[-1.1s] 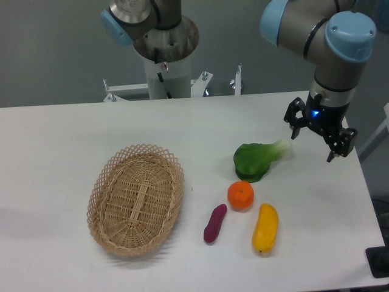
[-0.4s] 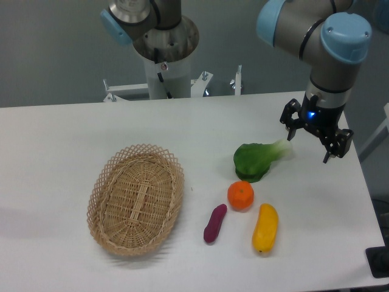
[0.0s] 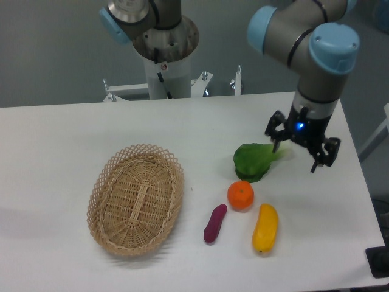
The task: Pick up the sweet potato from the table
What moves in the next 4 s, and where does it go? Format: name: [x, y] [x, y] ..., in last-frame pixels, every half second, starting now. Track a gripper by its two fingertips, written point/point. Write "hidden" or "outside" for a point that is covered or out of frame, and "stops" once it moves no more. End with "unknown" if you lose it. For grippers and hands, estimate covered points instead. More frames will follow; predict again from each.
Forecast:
purple sweet potato: [215, 223] [215, 223] [215, 223] [215, 223] [215, 223] [213, 223] [217, 222] [238, 222] [283, 188]
gripper: [314, 166]/[279, 148] [280, 202]/[242, 189] [250, 226]/[216, 214] [238, 224]/[207, 211] [226, 225]/[197, 211] [219, 227]/[202, 220] [215, 227]/[208, 223] [238, 231]/[229, 227] [288, 196]/[279, 192]

